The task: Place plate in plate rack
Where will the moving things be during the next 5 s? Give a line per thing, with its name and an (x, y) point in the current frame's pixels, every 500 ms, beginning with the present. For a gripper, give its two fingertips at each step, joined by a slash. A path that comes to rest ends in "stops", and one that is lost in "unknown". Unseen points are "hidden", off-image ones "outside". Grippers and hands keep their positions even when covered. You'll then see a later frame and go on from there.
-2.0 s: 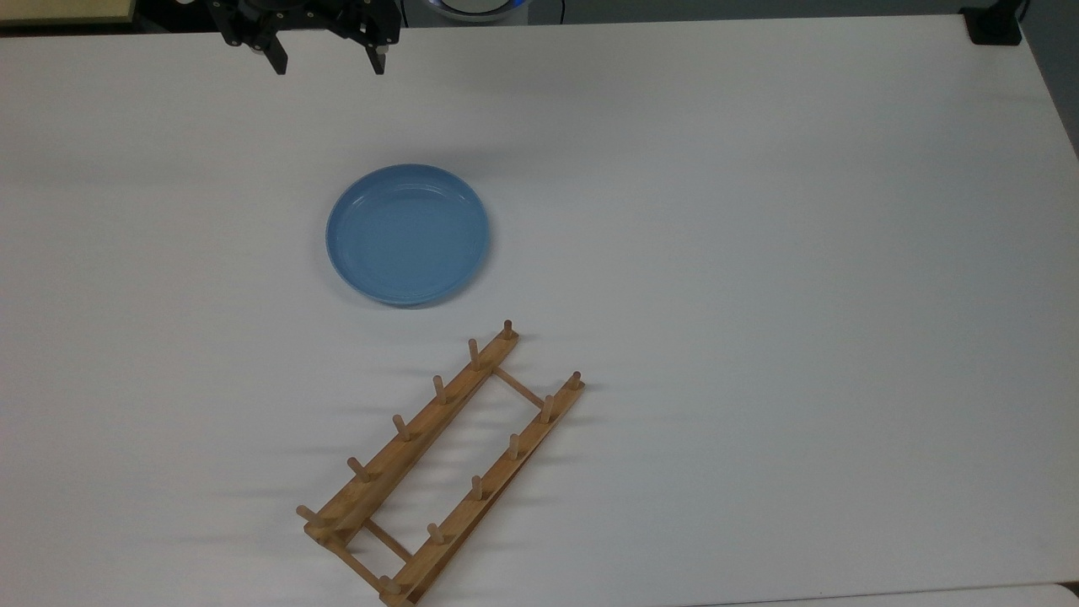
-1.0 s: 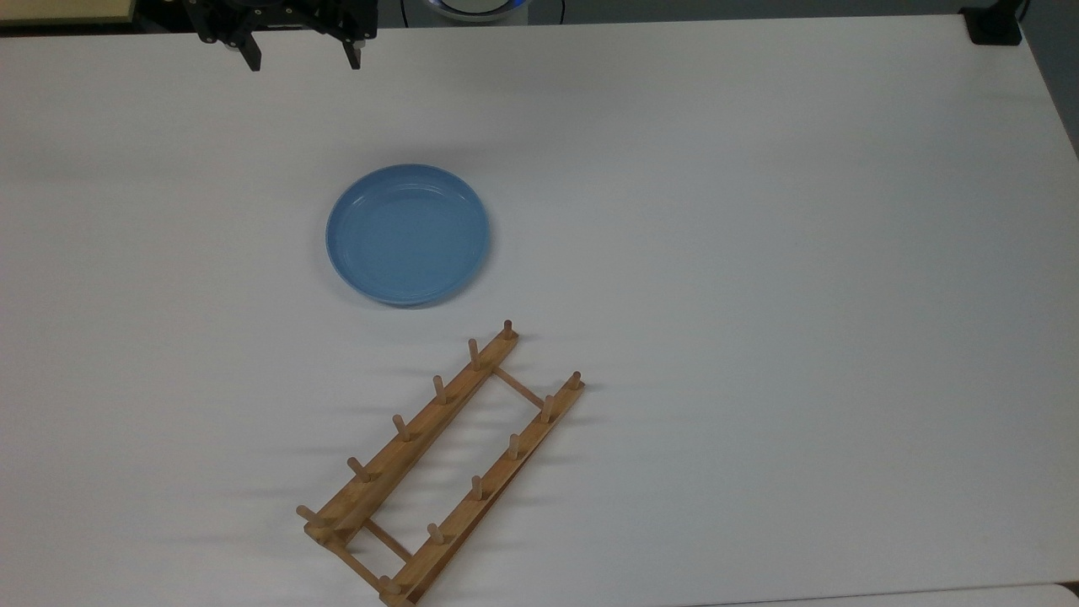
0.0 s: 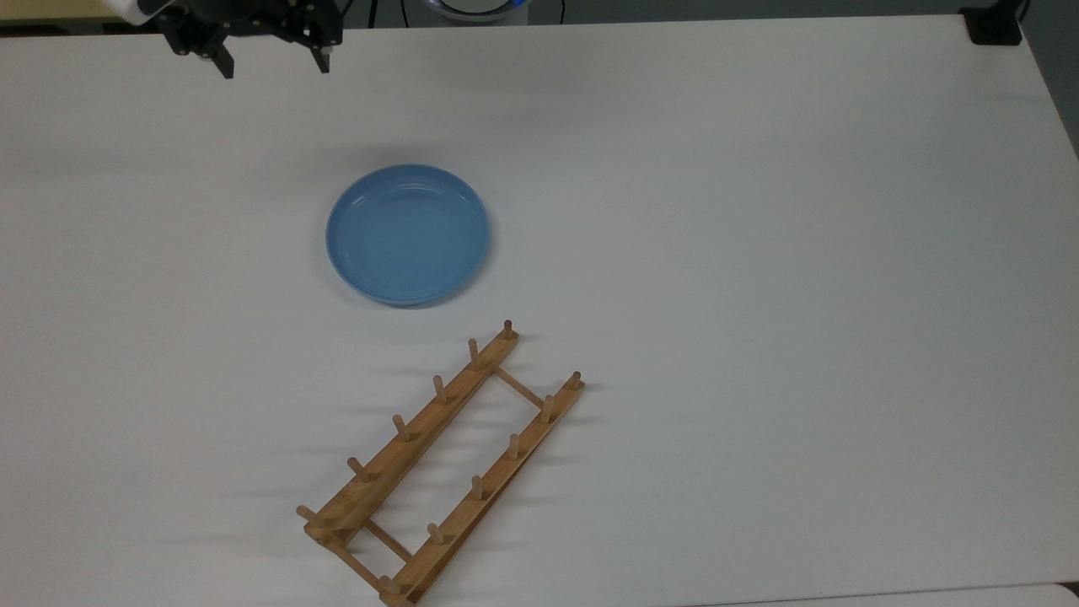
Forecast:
gripper: (236, 72)/(323, 69) (230, 137)/(312, 135) (258, 173)/(336, 168) (302, 214)/(371, 208) (309, 235)/(361, 230) (316, 247)/(358, 242) (318, 252)/(356, 248) (328, 256)/(350, 254) (336, 257)/(341, 256) (332, 257)/(337, 256) (314, 228)/(318, 227)

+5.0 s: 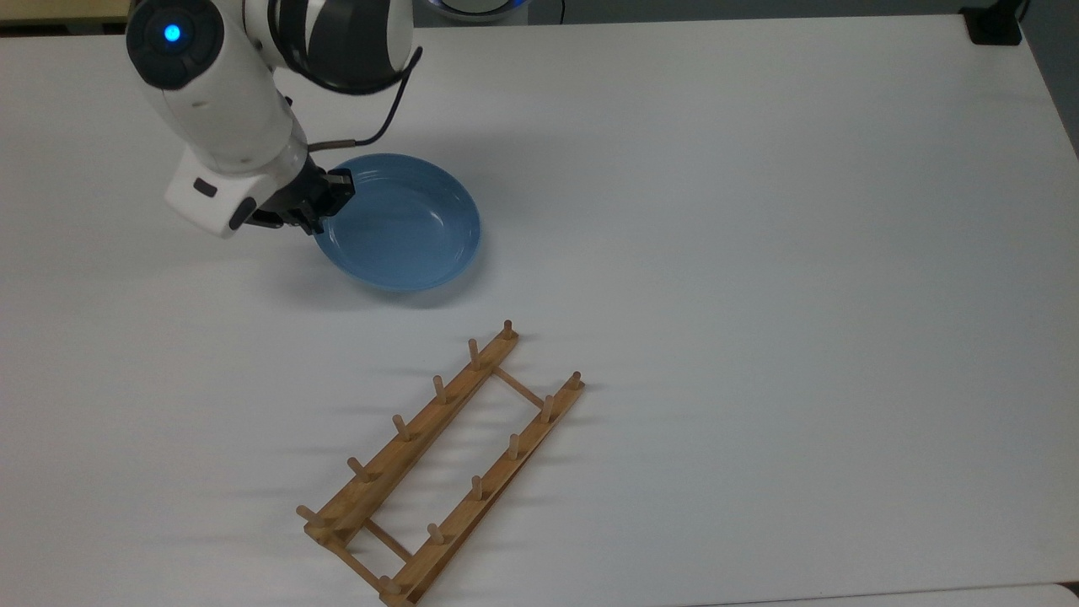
blue plate: (398, 223) (354, 239) (369, 294) (398, 331) (424, 356) (471, 384) (489, 397) (494, 402) (497, 401) (487, 391) (487, 391)
gripper: (314, 228)/(318, 227) (265, 232)/(269, 231) (245, 276)/(251, 275) (289, 298)/(296, 298) (306, 303)/(313, 304) (380, 336)/(386, 337) (396, 352)/(401, 353) (413, 359)/(419, 360) (392, 352)/(439, 362) (397, 338)/(480, 361) (480, 324)/(567, 349)

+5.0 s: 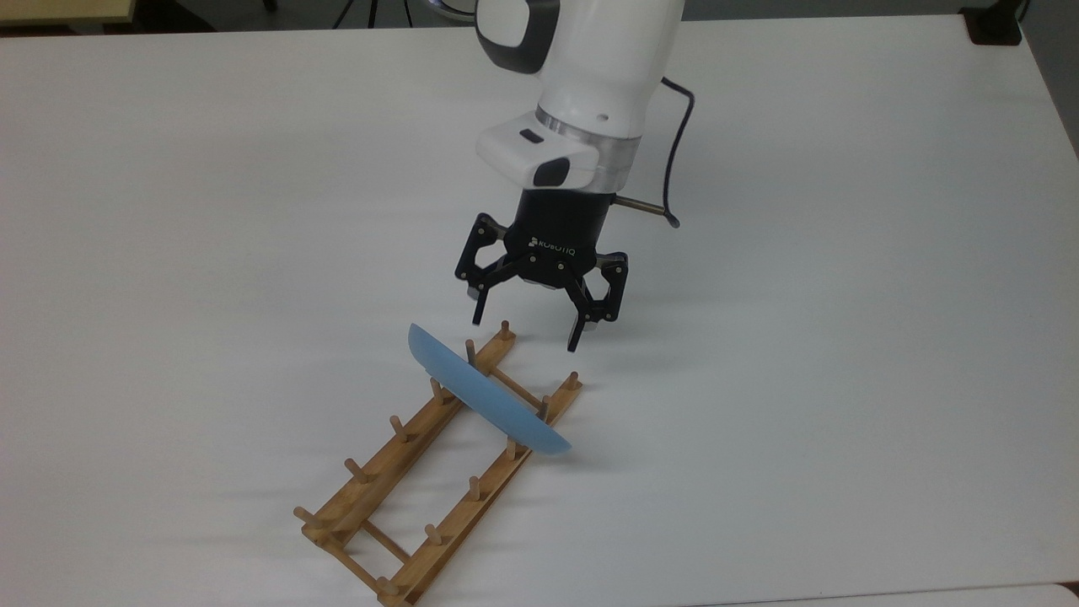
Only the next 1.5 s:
gripper: (480, 324)/(567, 349) (482, 206)/(564, 228) (419, 104)/(507, 114) (366, 98)/(451, 108)

